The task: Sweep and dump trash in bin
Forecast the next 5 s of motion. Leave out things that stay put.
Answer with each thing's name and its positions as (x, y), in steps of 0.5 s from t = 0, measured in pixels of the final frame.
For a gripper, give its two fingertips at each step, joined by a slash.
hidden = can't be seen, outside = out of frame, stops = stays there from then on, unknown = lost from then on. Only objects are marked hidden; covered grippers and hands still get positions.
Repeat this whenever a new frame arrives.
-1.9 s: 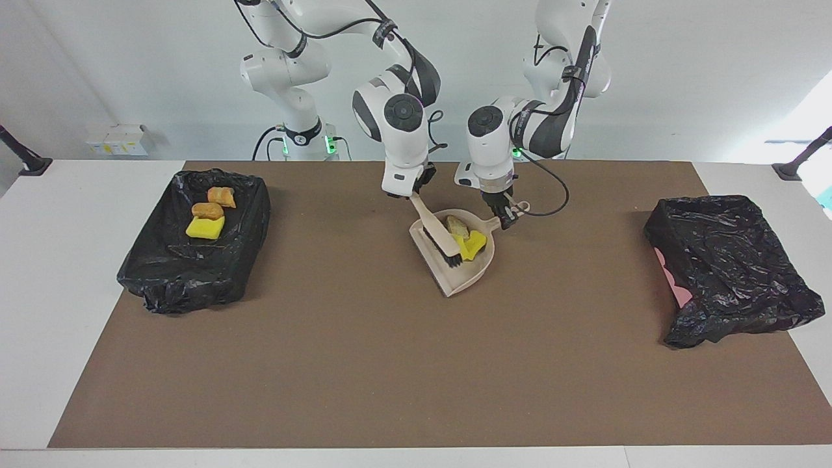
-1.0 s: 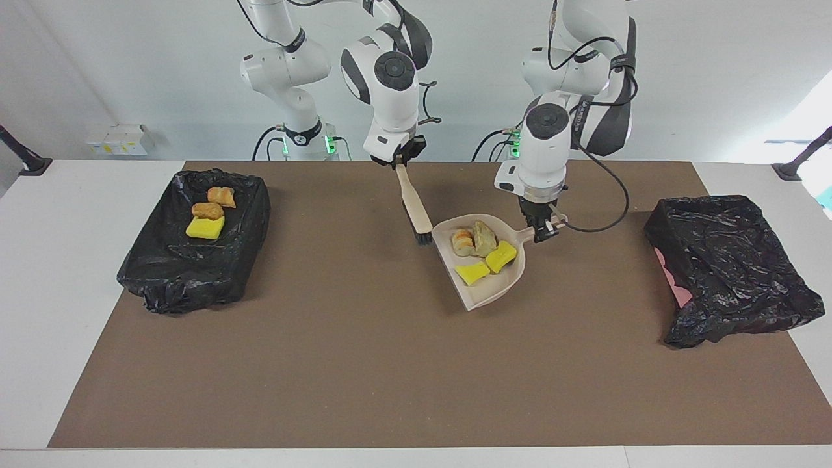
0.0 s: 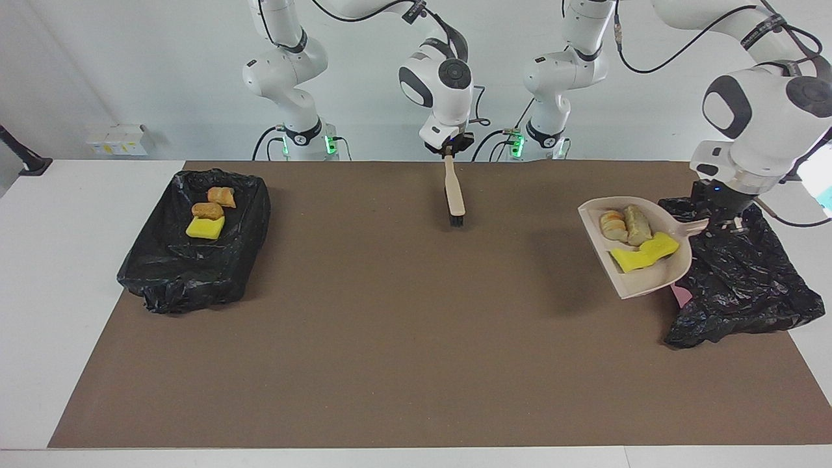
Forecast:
beige dustpan: (640, 244) (724, 240) (764, 248) (779, 247) (793, 229) (787, 214) (759, 221) (682, 243) (617, 254) (550, 249) (497, 264)
yellow sponge piece: (632, 259) (715, 254) (751, 265) (757, 270) stops
yellow sponge piece: (659, 246) (745, 242) (784, 250) (787, 250) (762, 243) (736, 248) hidden (744, 248) stops
rounded bread piece: (614, 226) (694, 222) (725, 234) (719, 241) (690, 242) (690, 242) (690, 242) hidden (690, 242) stops
oblong bread piece: (637, 225) (719, 221) (751, 230) (745, 237) (714, 244) (714, 244) (714, 244) hidden (714, 244) stops
robot's left gripper: (699, 226)/(707, 236) (789, 219)/(798, 229) outside outside outside outside outside (719, 184)/(734, 189) (635, 199)/(649, 203) (546, 198)/(560, 199) (479, 217)/(492, 217)
robot's right gripper: (444, 157)/(452, 157) (441, 160)/(449, 159) (442, 160)/(452, 160) (438, 169)/(457, 168) (402, 172)/(435, 173) (329, 154)/(369, 156) (264, 146)/(310, 153) (256, 149)/(302, 156) (243, 150)/(290, 156) (211, 142)/(260, 148) (193, 139)/(241, 146)

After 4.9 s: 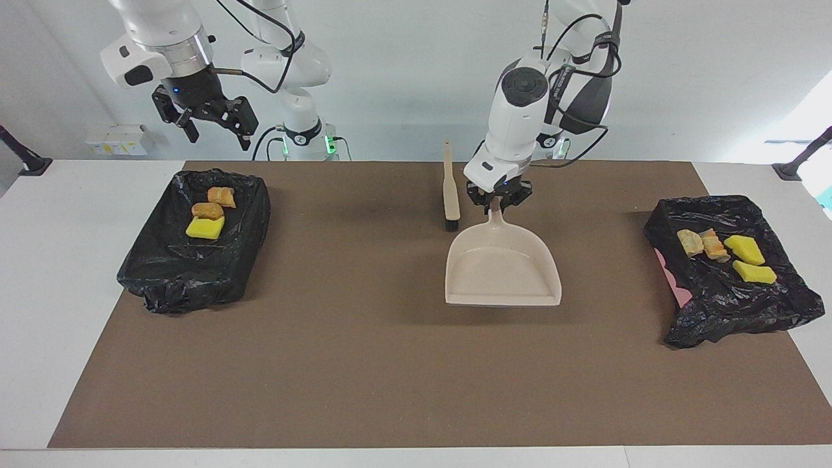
beige dustpan: (502, 260) (476, 280) (462, 299) stops
robot's left gripper: (488, 212)/(501, 212) (462, 232)/(474, 232) (452, 251)/(464, 252) (458, 254)/(494, 253) (524, 272)/(561, 267) (585, 259)/(626, 259) (611, 235)/(652, 235) (628, 197)/(673, 197) (628, 186)/(673, 186) (629, 181)/(674, 181) (627, 169)/(673, 170)

